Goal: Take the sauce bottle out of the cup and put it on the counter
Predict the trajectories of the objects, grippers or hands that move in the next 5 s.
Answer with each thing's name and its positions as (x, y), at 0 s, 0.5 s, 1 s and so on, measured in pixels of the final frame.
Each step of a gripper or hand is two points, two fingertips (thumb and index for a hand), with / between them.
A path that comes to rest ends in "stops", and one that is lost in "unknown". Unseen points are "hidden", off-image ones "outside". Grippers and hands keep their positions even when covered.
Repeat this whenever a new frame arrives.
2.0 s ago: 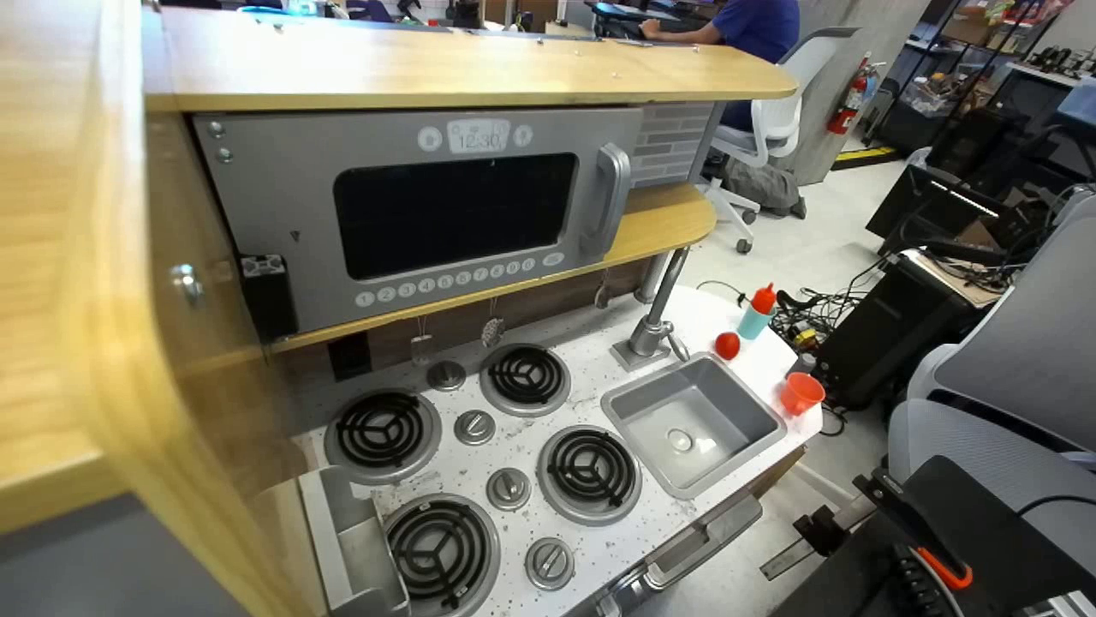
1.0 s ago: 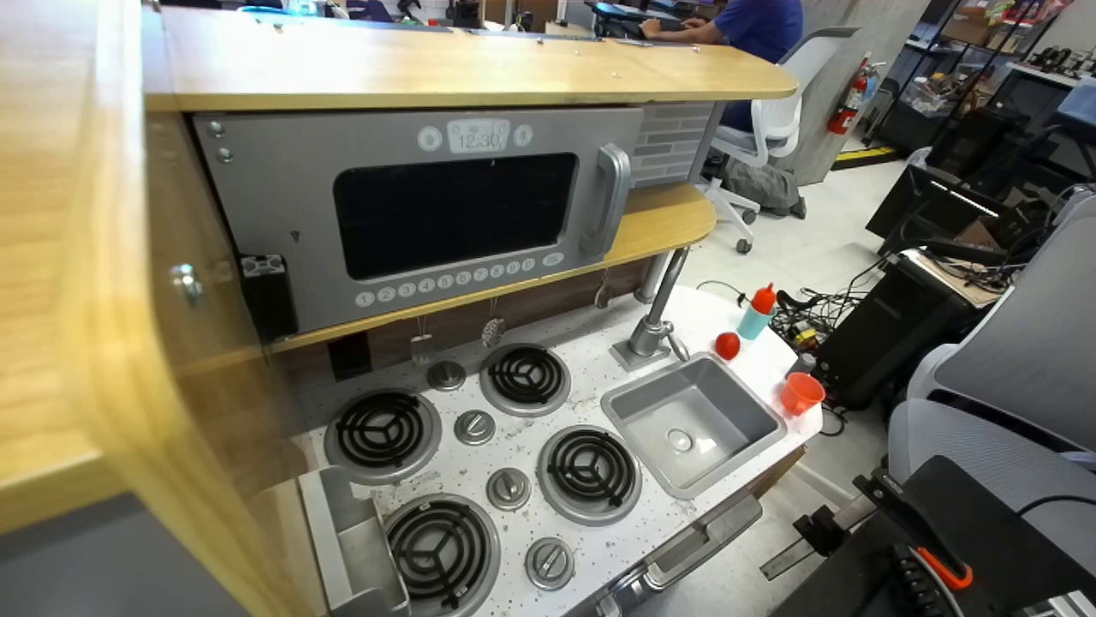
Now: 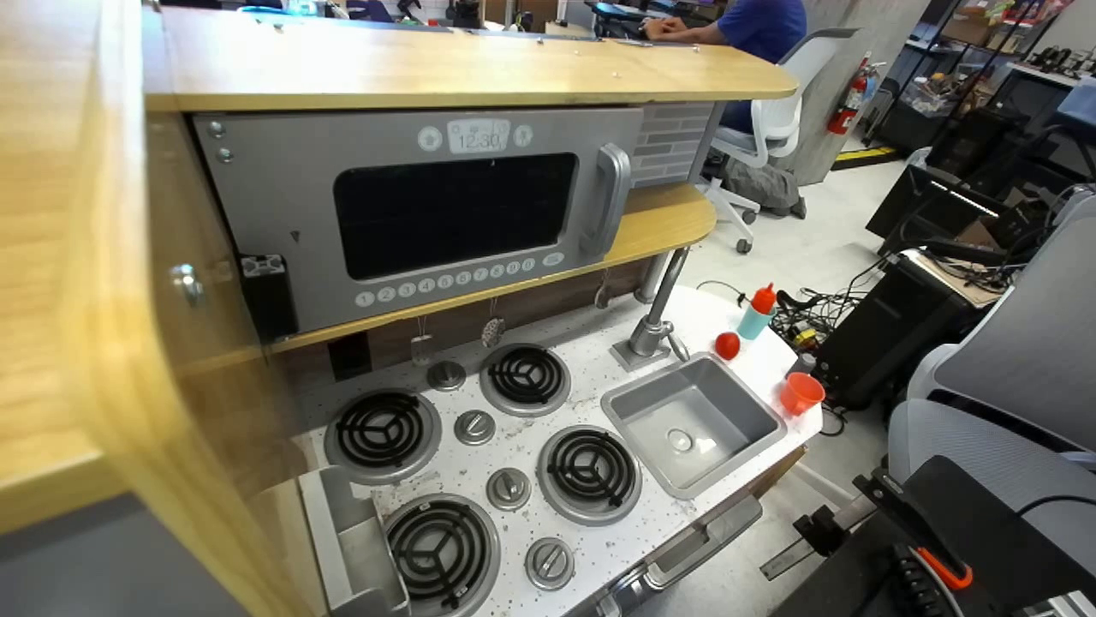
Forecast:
hand on the right: outside outside outside outside outside outside (1084, 338)/(1065, 363) (1065, 335)/(1044, 363) (1032, 337)/(1012, 363) (1011, 328)/(996, 355) (998, 322)/(984, 349)
gripper: outside outside (1036, 156)/(1034, 172) (980, 232)/(963, 249) (983, 273)/(954, 286) (973, 266)/(933, 275) (923, 258)/(879, 263) (865, 272)/(823, 278) (838, 282)/(798, 288) (818, 289)/(780, 298) (815, 285)/(776, 292)

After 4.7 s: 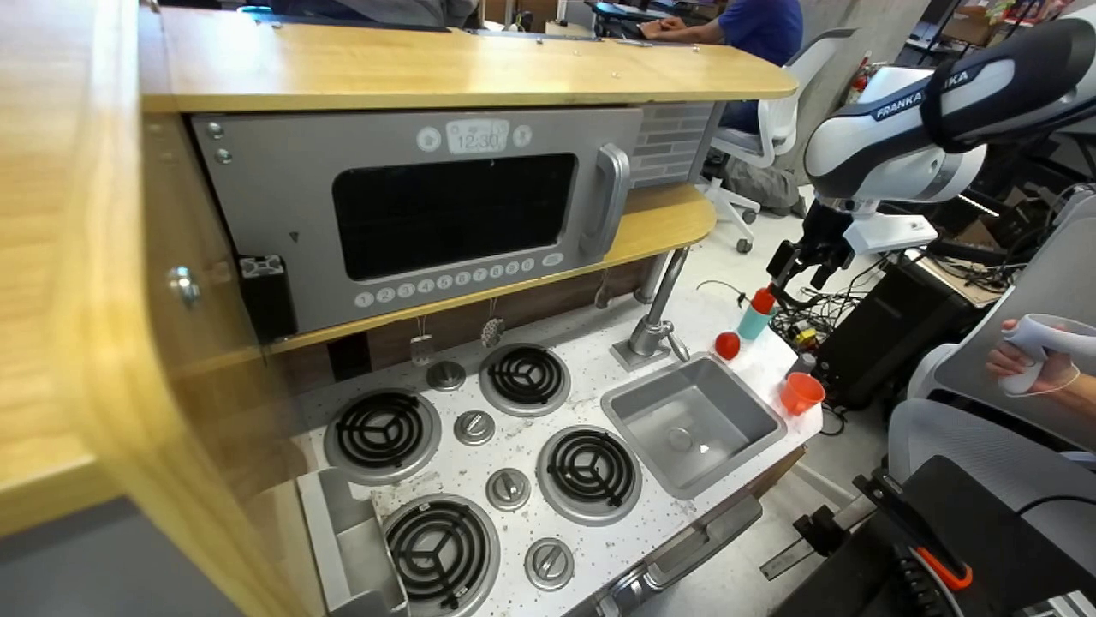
red sauce bottle: (757, 312) (757, 312) (758, 308) (760, 298) (762, 289) (783, 267) (815, 275) (811, 315) (793, 333) (780, 341) (773, 347)
hand on the right: (1005, 324)/(993, 351) (993, 321)/(977, 348) (983, 320)/(964, 346) outside outside outside outside outside (1084, 437)/(1093, 454) (1078, 440)/(1060, 452) (1076, 437)/(1057, 448)
gripper: (815, 288)/(777, 296) (814, 282)/(775, 290) (799, 285)/(761, 294) (777, 294)/(758, 300) (776, 283)/(762, 287) (802, 246)/(789, 251) (838, 253)/(824, 257) (833, 295)/(819, 301) (813, 316)/(801, 324) (800, 322)/(787, 331) (792, 327)/(781, 336)

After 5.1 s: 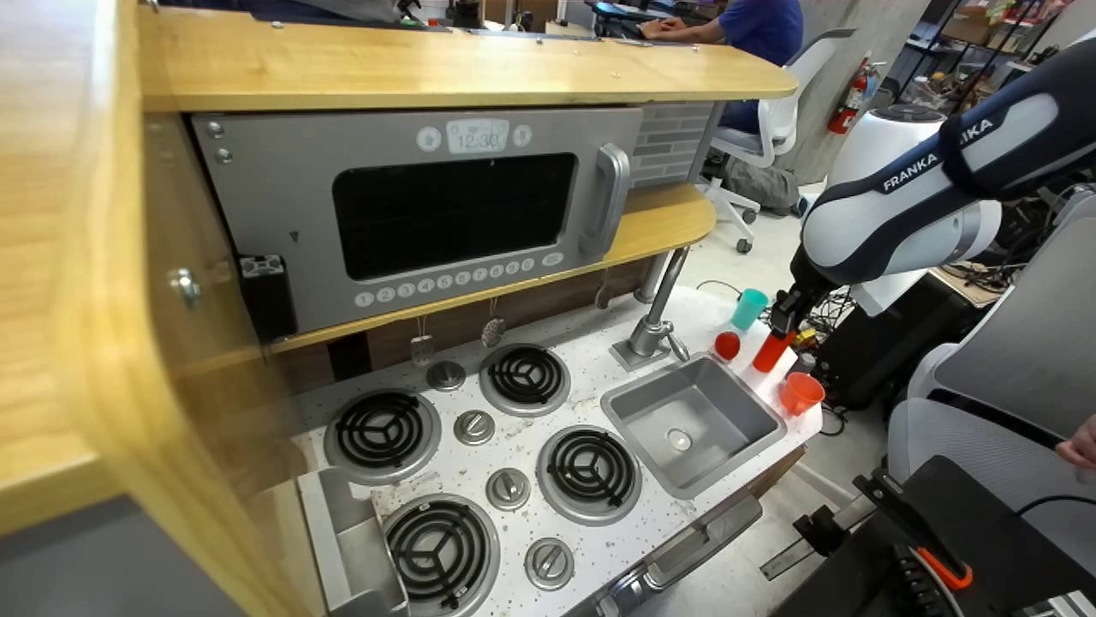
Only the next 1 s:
gripper: (790, 326)/(779, 336) (780, 324)/(765, 336) (800, 300)/(772, 327)

